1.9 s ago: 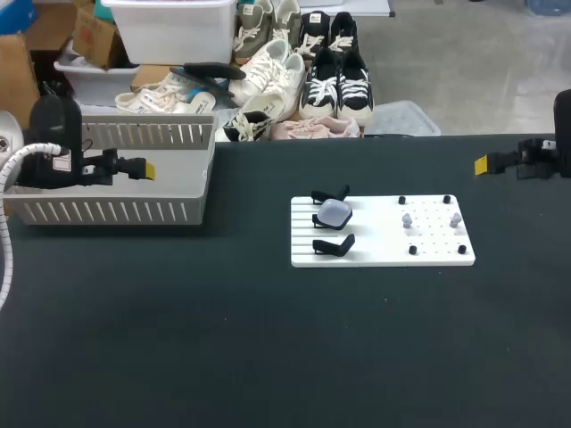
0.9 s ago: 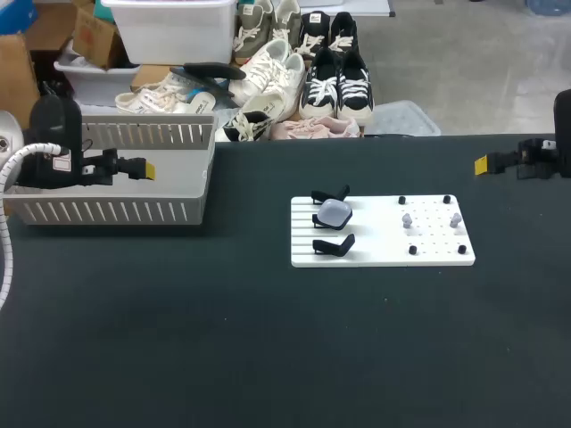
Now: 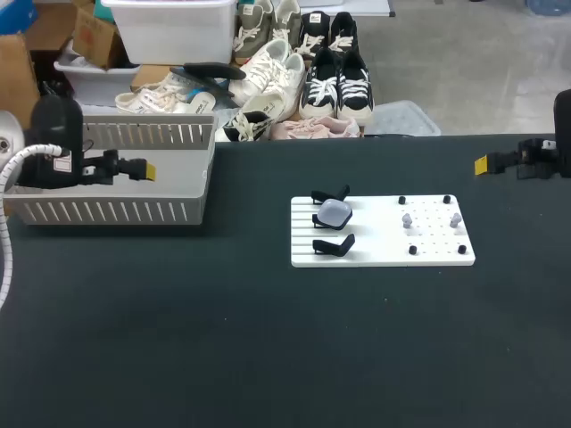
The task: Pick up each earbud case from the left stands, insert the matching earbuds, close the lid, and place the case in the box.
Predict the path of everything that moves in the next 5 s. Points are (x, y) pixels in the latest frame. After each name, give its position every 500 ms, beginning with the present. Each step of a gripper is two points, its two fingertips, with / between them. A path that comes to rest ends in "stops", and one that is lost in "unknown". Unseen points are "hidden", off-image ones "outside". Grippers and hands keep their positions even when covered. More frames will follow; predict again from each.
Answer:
robot's left gripper: (112, 179)/(152, 175) (150, 148)/(186, 164) (191, 135)/(211, 170) (239, 154)/(245, 189) (276, 173)/(278, 208) (297, 183)/(299, 217) (307, 197)/(309, 224) (317, 202)/(319, 223) (322, 202)/(324, 222) (324, 205)/(326, 222) (327, 207)/(330, 226)

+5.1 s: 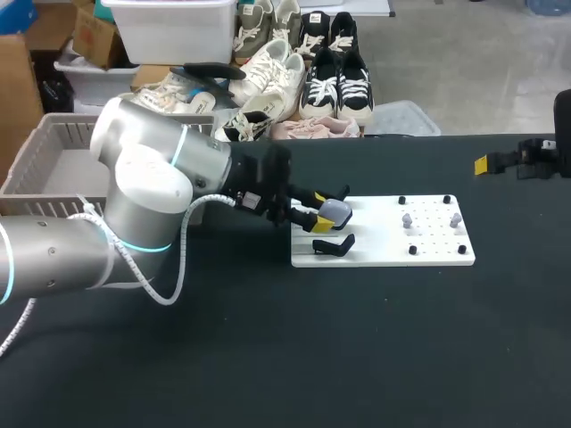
lavender earbud case: (334, 213) (334, 212) (331, 205) (325, 198) (320, 191) (321, 189) (337, 195) (349, 201) (353, 204) stops
robot's left gripper: (329, 208)/(331, 225) (331, 212)/(332, 221) (327, 197)/(328, 206) (325, 183)/(324, 195) (318, 188)/(319, 200) (318, 188)/(319, 201) (336, 193)/(337, 206) (353, 198)/(352, 210) (355, 201)/(355, 214) stops
robot's right gripper: (480, 168)/(519, 171) (480, 168)/(519, 171) (480, 168)/(519, 171) (480, 168)/(519, 171) (480, 168)/(519, 171) (480, 168)/(519, 171) (480, 168)/(519, 171) (474, 168)/(512, 164) (443, 187)/(478, 168) (425, 208)/(458, 182) (413, 215)/(446, 187)

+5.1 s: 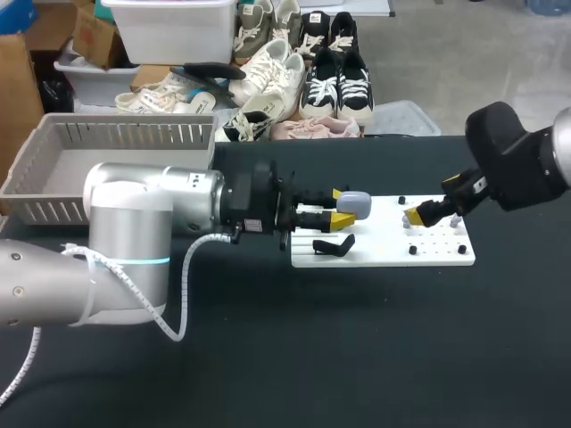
robot's right gripper: (412, 215)/(445, 188) (400, 215)/(434, 188) (378, 216)/(414, 191) (369, 217)/(406, 192) (363, 214)/(401, 190) (362, 211)/(401, 188) (362, 198)/(401, 175) (395, 179)/(432, 148) (438, 191)/(481, 158) (445, 209)/(491, 176) (449, 220)/(484, 197)

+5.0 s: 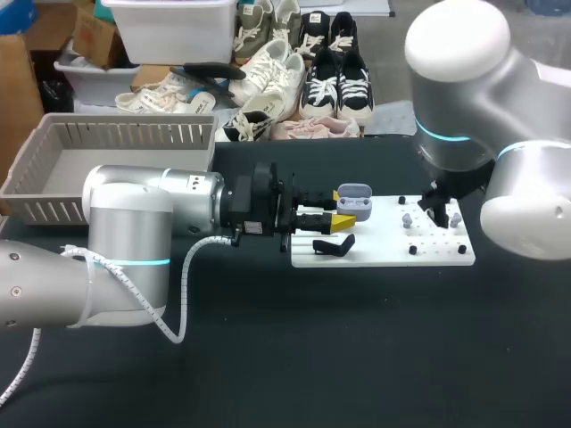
robot's right gripper: (449, 220)/(484, 197) (445, 218)/(479, 200) (447, 221)/(473, 207) (452, 222)/(471, 213) (453, 222)/(469, 214) (454, 224)/(469, 216) (455, 223)/(466, 217) (457, 220)/(464, 216) (461, 216)/(468, 212) (456, 216)/(464, 212) (465, 221)/(474, 218)

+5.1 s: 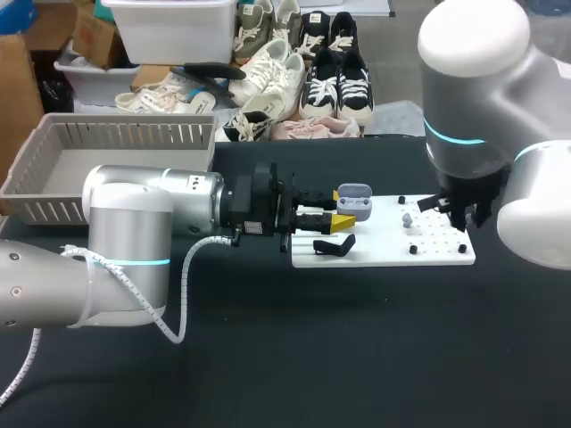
lavender earbud: hidden hidden hidden (451, 202) (421, 184) (388, 186) (374, 188) (371, 188) (362, 188) (355, 189) (356, 192)
robot's right gripper: (467, 224)/(476, 221) (460, 231)/(469, 232) (459, 230)/(468, 232) (451, 205)/(460, 207) (421, 185)/(432, 187) (381, 186)/(391, 187) (374, 188)/(384, 189) (372, 190)/(381, 192) (353, 188)/(362, 190) (356, 189)/(365, 191) (356, 193)/(365, 196)

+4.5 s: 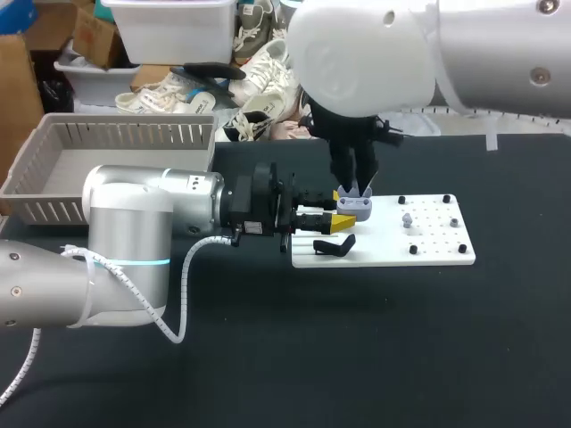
lavender earbud: (355, 189) (356, 192) (357, 194) (358, 196) (359, 198) (360, 200) stops
robot's right gripper: (356, 189)/(365, 191) (356, 193)/(365, 196) (358, 196)/(366, 198) (358, 197)/(367, 200) (359, 198)/(368, 201) (360, 201)/(369, 203) (357, 205)/(370, 209) (353, 187)/(373, 194) (388, 171)/(420, 179) (418, 171)/(452, 182) (422, 189)/(462, 206)

